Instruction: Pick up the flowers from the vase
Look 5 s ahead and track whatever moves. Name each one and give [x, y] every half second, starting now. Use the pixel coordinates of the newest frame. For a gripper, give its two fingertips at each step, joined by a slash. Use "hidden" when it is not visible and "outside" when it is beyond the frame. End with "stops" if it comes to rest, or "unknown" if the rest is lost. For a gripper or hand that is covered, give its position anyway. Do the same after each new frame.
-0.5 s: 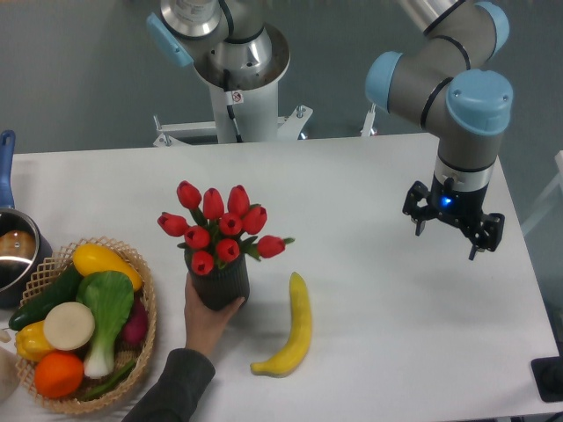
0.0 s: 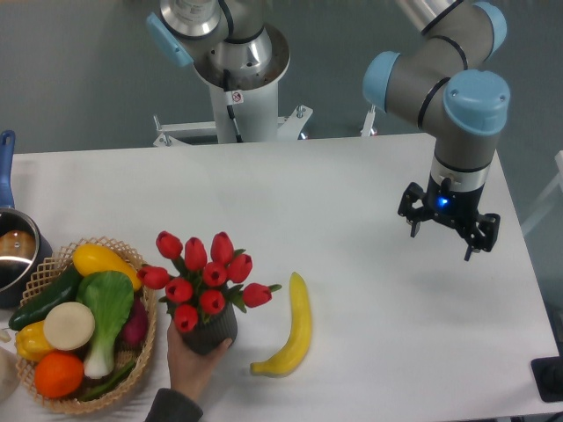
red tulip bouquet: [204, 284] [203, 287] [203, 290] [202, 291] [202, 291] [198, 292] [188, 297] [188, 299] [188, 279] [227, 260] [259, 240]
dark gray ribbed vase: [207, 320] [206, 323] [205, 326] [205, 327] [205, 327] [205, 327] [205, 327] [206, 328] [196, 319] [194, 314] [194, 314]
gripper: [466, 254]/[416, 233] [435, 260]/[384, 243] [360, 276]/[311, 251] [292, 287]/[247, 252] [259, 299]/[219, 257] [232, 309]/[196, 263] [201, 299]/[195, 292] [201, 292]/[201, 292] [193, 269]/[193, 269] [224, 260]/[224, 260] [256, 241]/[256, 241]

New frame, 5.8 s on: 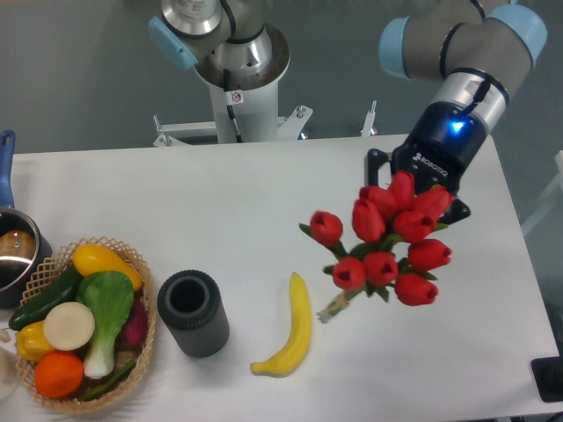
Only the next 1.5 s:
red tulip bouquet: [381, 244] [424, 251] [448, 267] [456, 284]
gripper: [383, 245]/[383, 245] [431, 249]/[431, 249] [445, 259]/[445, 259] [460, 270]/[460, 270]

